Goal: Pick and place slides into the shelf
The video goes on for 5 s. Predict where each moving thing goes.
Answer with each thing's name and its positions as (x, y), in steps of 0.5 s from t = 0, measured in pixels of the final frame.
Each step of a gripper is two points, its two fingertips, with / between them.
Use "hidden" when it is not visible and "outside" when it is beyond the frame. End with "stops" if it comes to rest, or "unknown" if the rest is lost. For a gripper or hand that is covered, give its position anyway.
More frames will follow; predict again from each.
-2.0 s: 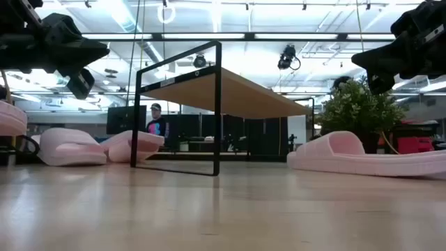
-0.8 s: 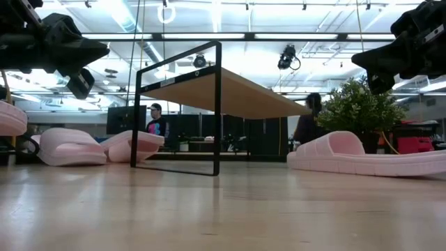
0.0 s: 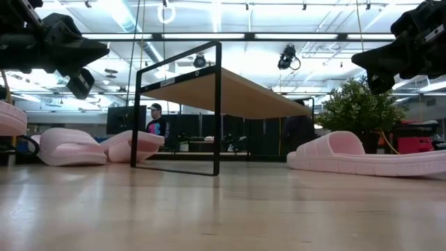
robot's left gripper: (108, 52)/(107, 49) (109, 53)/(107, 49) (109, 52)/(107, 49) (108, 52)/(107, 49) (109, 52)/(107, 49) (118, 60)/(117, 57) (118, 34)/(117, 30) (111, 15)/(110, 6) (110, 31)/(112, 19) (110, 43)/(115, 33) (94, 77)/(106, 69)
robot's right gripper: (354, 59)/(353, 60) (354, 59)/(353, 60) (354, 59)/(353, 60) (354, 59)/(353, 60) (354, 59)/(353, 60) (349, 55)/(348, 57) (347, 27)/(346, 29) (321, 6)/(321, 8) (308, 17)/(308, 18) stops

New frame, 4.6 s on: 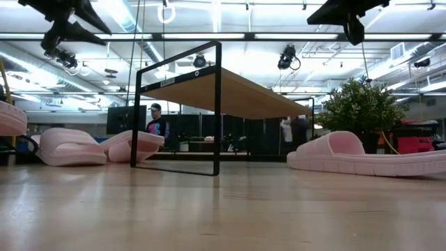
pink slide sandal: (68, 147) (68, 147) (68, 147) (68, 147) (68, 147) (68, 147) (68, 147) (68, 147) (68, 147) (68, 142) (93, 112)
robot's left gripper: (108, 48)/(114, 39) (96, 80)/(108, 73) (87, 97)/(101, 91) (71, 109)/(87, 103) (70, 122)/(89, 115) (71, 131)/(89, 123) (72, 134)/(93, 125) (76, 138)/(95, 129) (48, 154)/(63, 150) (71, 143)/(72, 143) (66, 121)/(67, 120)

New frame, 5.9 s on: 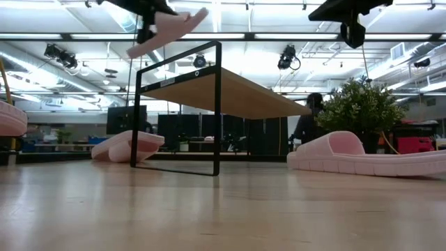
pink slide sandal: (168, 32) (207, 33) (233, 35) (250, 40) (267, 45) (272, 63) (276, 77) (279, 79) (283, 80) (286, 80) (289, 81)
robot's left gripper: (183, 21)/(183, 20) (220, 23)/(221, 22) (245, 22)/(245, 21) (266, 40)/(266, 39) (277, 33)/(277, 32) (277, 59)/(277, 58) (281, 71)/(281, 70) (283, 72)/(283, 71) (283, 73)/(283, 71) (288, 76)/(288, 74) (291, 74)/(291, 72)
robot's right gripper: (309, 17)/(309, 19) outside outside outside outside outside (335, 1)/(335, 2) stops

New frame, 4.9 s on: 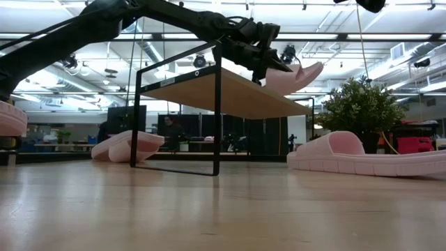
pink slide sandal: (289, 81) (288, 84) (288, 87) (291, 87) (296, 92) (297, 94) (300, 95) stops
robot's left gripper: (291, 73)/(292, 71) (289, 76)/(290, 74) (288, 80)/(290, 75) (291, 80)/(295, 67) (289, 86)/(296, 71) (289, 86)/(297, 71) (293, 89)/(301, 75) (289, 90)/(298, 76) (289, 90)/(298, 75) (292, 87)/(300, 72) (289, 90)/(298, 75)

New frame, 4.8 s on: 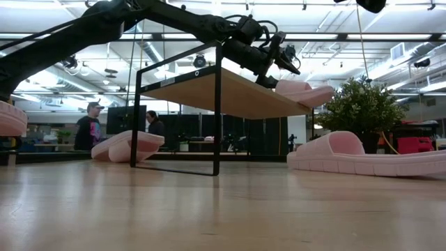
robot's left gripper: (292, 87)/(300, 72) (287, 91)/(295, 75) (277, 93)/(286, 74) (267, 82)/(276, 65) (247, 49)/(255, 28) (243, 12)/outside outside outside outside outside outside
robot's right gripper: (335, 0)/(335, 2) outside/(335, 1) outside/(335, 1) outside/(335, 1) outside/(335, 1) outside/(336, 1) (344, 5)/(344, 6) outside outside outside outside

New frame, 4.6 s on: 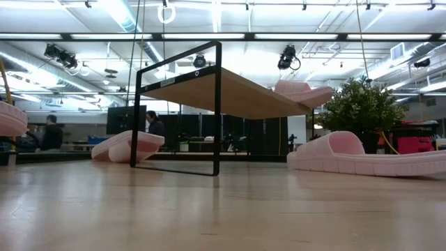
robot's right gripper: outside outside (395, 9)/(387, 16) (430, 55)/(425, 62) (441, 103)/outside (408, 112)/(428, 119) (417, 128)/(433, 131) (436, 136)/outside (428, 138)/outside (416, 132)/(437, 140) (437, 130)/outside

